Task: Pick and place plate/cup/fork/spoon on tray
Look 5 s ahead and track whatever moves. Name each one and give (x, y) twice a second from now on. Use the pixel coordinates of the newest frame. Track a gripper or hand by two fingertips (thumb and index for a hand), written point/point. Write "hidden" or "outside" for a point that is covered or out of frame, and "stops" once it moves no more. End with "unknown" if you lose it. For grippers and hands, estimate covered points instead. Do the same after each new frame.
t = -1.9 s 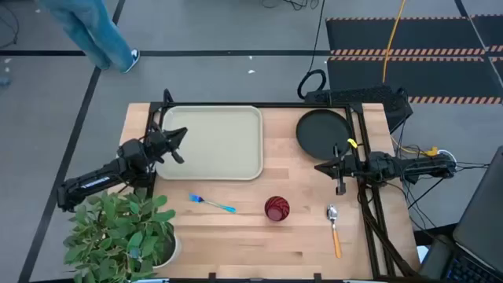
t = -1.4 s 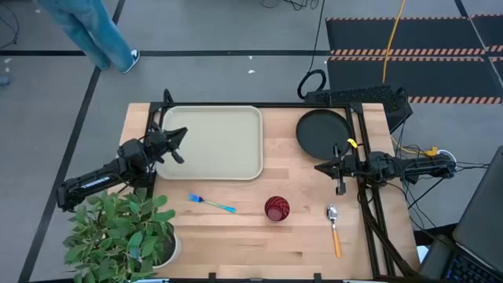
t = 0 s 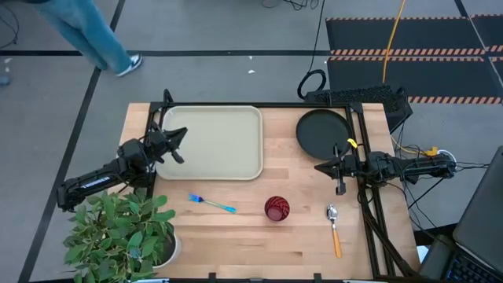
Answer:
hand on the left: outside outside (86, 35)/(83, 42) (92, 26)/(86, 35) (42, 60)/(39, 67) (67, 42)/(64, 50) (91, 25)/(88, 33) (96, 28)/(89, 36) (81, 49)/(68, 56) outside outside
robot's left gripper: (187, 128)/(188, 129) (187, 128)/(188, 129) (187, 128)/(188, 129) (188, 129)/(188, 130) (189, 131)/(190, 132) (192, 133)/(192, 134) (228, 137)/(229, 142) (252, 146)/(255, 158) (267, 167)/(269, 179) (271, 177)/(274, 190) (270, 183)/(274, 195)
robot's right gripper: (314, 168)/(314, 168) (314, 168)/(314, 168) (316, 165)/(316, 165) (320, 162)/(320, 162) (319, 158)/(319, 158) (320, 148)/(320, 148) (318, 150)/(319, 148) (318, 148)/(324, 139) (323, 141)/(330, 134) (319, 146)/(326, 138) (318, 146)/(326, 139)

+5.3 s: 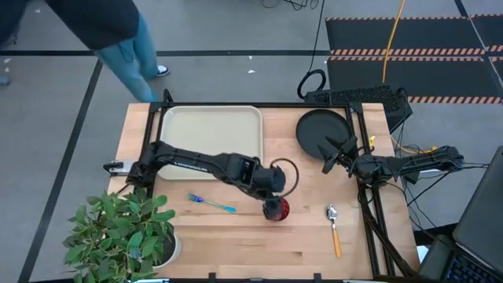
red plastic cup: (277, 208) (277, 208) (276, 208) (276, 208) (274, 209) (269, 212) (262, 197) (253, 176) (244, 155) (254, 142) (227, 139)
hand on the left: outside (97, 16)/(106, 23) outside outside outside (178, 81)/(174, 89) (182, 79)/(178, 87) (188, 77)/(184, 84) (194, 74)/(189, 81) (165, 81)/(161, 87) outside
hand on the right: outside (146, 6)/(152, 5) (170, 9)/(175, 9) (195, 11)/(199, 13) (217, 13)/(221, 16) outside outside outside outside outside outside
robot's left gripper: (274, 193)/(279, 205) (268, 190)/(274, 201) (266, 189)/(272, 200) (266, 193)/(271, 204) (263, 194)/(268, 204) (265, 202)/(265, 202) (261, 199)/(261, 199) (239, 167)/(239, 167) (238, 145)/(238, 145) (251, 131)/(251, 131) (221, 130)/(221, 130)
robot's right gripper: (318, 146)/(326, 139) (316, 149)/(324, 141) (315, 151)/(322, 144) (315, 152)/(322, 144) (315, 152)/(322, 144) (315, 152)/(322, 144) (315, 152)/(322, 144) (315, 152)/(322, 144) (313, 155)/(319, 147) (316, 149)/(323, 141) (317, 143)/(325, 136)

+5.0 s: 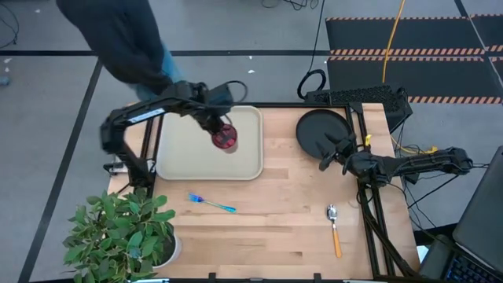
red plastic cup: (225, 138) (200, 138) (185, 123) (184, 122) (186, 120) (186, 119) (184, 126) (185, 132) (183, 130) (180, 124) (177, 118)
hand on the left: outside outside (112, 72)/(115, 81) (77, 114)/(74, 122) (38, 147)/(35, 154) (38, 169)/(35, 178) (41, 191)/(38, 201) outside outside outside outside
hand on the right: outside outside outside (118, 39)/(127, 41) (104, 75)/(115, 79) outside outside outside outside outside outside
robot's left gripper: (220, 130)/(220, 130) (192, 132)/(192, 132) (177, 120)/(177, 120) (178, 121)/(178, 121) (177, 119)/(177, 119) (179, 114)/(179, 114) (168, 129)/(169, 128) (175, 135)/(176, 135) (168, 132)/(168, 132) (165, 125)/(166, 124) (166, 122)/(166, 121)

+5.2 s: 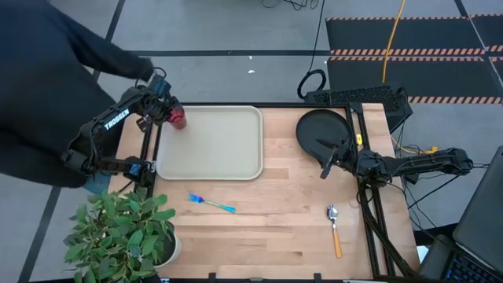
hand on the left: outside outside (61, 165)/(61, 173) (53, 160)/(61, 167) (56, 140)/(62, 147) (58, 120)/(63, 127) (59, 111)/(61, 118) (52, 131)/(52, 138) (42, 157)/(41, 164) (38, 159)/(37, 166) (36, 156)/(35, 164)
hand on the right: outside outside outside (86, 107)/(96, 104) (91, 92)/(100, 91) (96, 77)/(103, 78) (95, 73)/(102, 73) (95, 84)/(102, 85) (96, 99)/(103, 99) (90, 102)/(96, 102) (83, 91)/(89, 92)
robot's left gripper: (166, 120)/(167, 120) (165, 121)/(169, 118) (162, 119)/(167, 116) (167, 120)/(172, 117) (161, 113)/(166, 111) (179, 119)/(184, 120) (190, 131)/(195, 133) (186, 127)/(191, 130) (182, 123)/(187, 126) (180, 121)/(185, 124) (180, 129)/(185, 131)

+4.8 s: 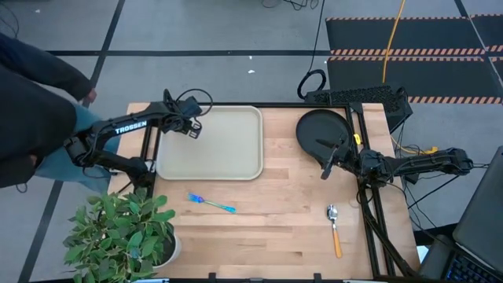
black round plate: (324, 134) (324, 134) (324, 134) (324, 134) (324, 134) (324, 134) (324, 134) (324, 134) (318, 135) (288, 138) (258, 141)
hand on the left: (36, 156)/(35, 164) outside outside outside outside (28, 161)/(25, 167) (24, 160)/(22, 166) outside (72, 101)/(72, 107) outside outside
hand on the right: (86, 101)/(92, 101) (79, 77)/(85, 79) (83, 82)/(89, 83) (86, 86)/(93, 86) (91, 100)/(98, 99) (96, 117)/(104, 116) (102, 106)/(111, 106) (109, 77)/(117, 79) (104, 66)/(110, 66) (106, 87)/(116, 87) (109, 108)/(121, 108)
robot's left gripper: (179, 123)/(184, 125) (179, 131)/(184, 133) (179, 125)/(185, 127) (178, 125)/(183, 127) (194, 136)/(198, 138) (236, 137)/(239, 142) stops
robot's right gripper: (309, 152)/(315, 142) (309, 152)/(315, 142) (309, 152)/(315, 142) (309, 152)/(315, 142) (309, 153)/(315, 142) (309, 151)/(314, 140) (309, 151)/(313, 141) (311, 160)/(314, 150) (312, 154)/(313, 149) (296, 152)/(296, 152) (268, 165)/(268, 165)

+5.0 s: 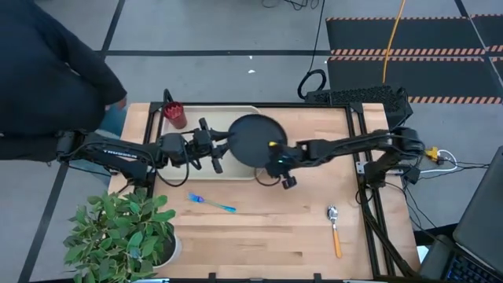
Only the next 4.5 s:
black round plate: (258, 141) (240, 144) (222, 148) (219, 150) (219, 150) (219, 150) (219, 150) (216, 148) stops
hand on the left: outside outside (99, 111)/(99, 119) (104, 105)/(112, 113) (106, 105)/(116, 111) (99, 111)/(104, 117) (82, 126)/(86, 130) (84, 125)/(86, 130) (89, 107)/(90, 113) (92, 82)/(94, 91)
hand on the right: (109, 108)/(121, 108) (135, 98)/(145, 98) (161, 88)/(169, 88) (162, 86)/(169, 88) (158, 86)/(165, 87) (157, 89)/(165, 89) (145, 94)/(152, 95) (125, 91)/(132, 92) (124, 79)/(131, 81) (123, 55)/(130, 56)
robot's left gripper: (236, 134)/(238, 140) (228, 139)/(230, 145) (228, 139)/(230, 146) (228, 139)/(230, 146) (228, 139)/(230, 146) (229, 142)/(230, 149) (229, 144)/(230, 151) stops
robot's right gripper: (268, 165)/(268, 165) (246, 170)/(246, 170) (236, 169)/(236, 169) (235, 164)/(234, 164) (238, 165)/(236, 160) (251, 159)/(250, 153) (248, 171)/(247, 164) (243, 167)/(241, 160) (240, 163)/(238, 157) (247, 163)/(246, 157)

